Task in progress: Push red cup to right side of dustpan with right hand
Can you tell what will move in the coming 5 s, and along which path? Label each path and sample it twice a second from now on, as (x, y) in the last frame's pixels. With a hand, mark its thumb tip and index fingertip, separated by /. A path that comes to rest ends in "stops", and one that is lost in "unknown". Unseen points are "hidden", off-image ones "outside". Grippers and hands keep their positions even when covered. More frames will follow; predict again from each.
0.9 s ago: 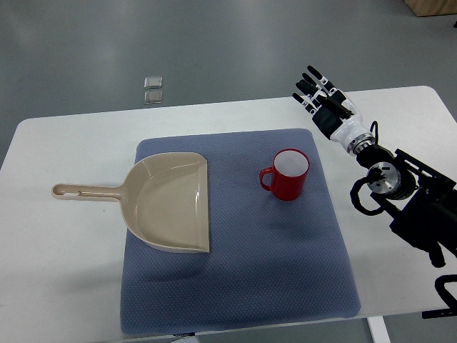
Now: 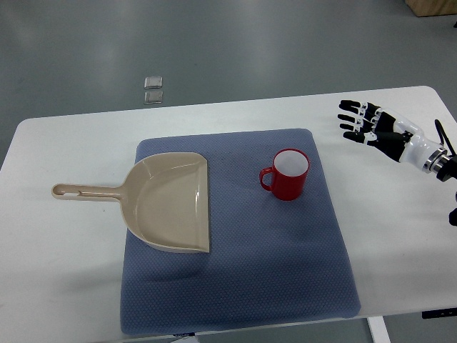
red cup: (288, 175) (288, 175) (288, 175) (288, 175) (287, 175) (286, 177) (270, 179) (247, 187) (231, 192) (228, 194) (228, 196)
right robot hand: (344, 135)/(341, 102) (330, 155)/(324, 120) (311, 175)/(303, 138) (301, 180)/(295, 142) (289, 188)/(286, 149) (276, 189)/(273, 151) (257, 187)/(255, 147) (233, 194)/(230, 153) (218, 201)/(214, 159) (214, 204)/(210, 162) (212, 193)/(208, 151)

